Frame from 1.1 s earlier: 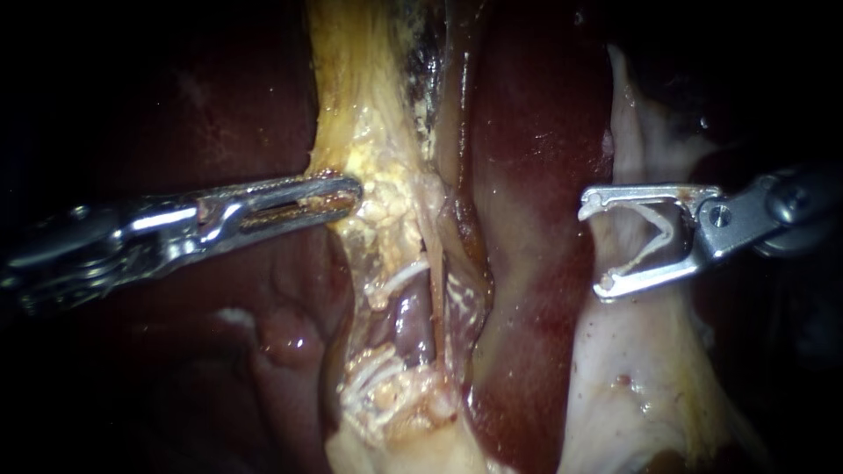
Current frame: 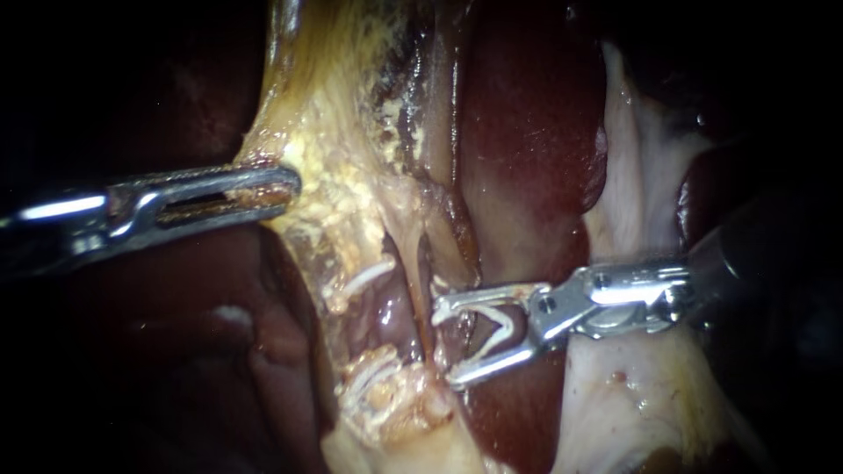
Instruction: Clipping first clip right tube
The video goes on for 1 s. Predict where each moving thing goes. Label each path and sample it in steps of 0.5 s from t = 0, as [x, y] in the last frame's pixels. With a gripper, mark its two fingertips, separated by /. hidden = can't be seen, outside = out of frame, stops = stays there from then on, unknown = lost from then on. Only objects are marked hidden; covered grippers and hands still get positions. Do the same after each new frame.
white surgical clip: [474, 337] [444, 345] [432, 349]
right gripper: [435, 302]/[449, 381] [405, 312]/[421, 389] [391, 337]/[402, 376]

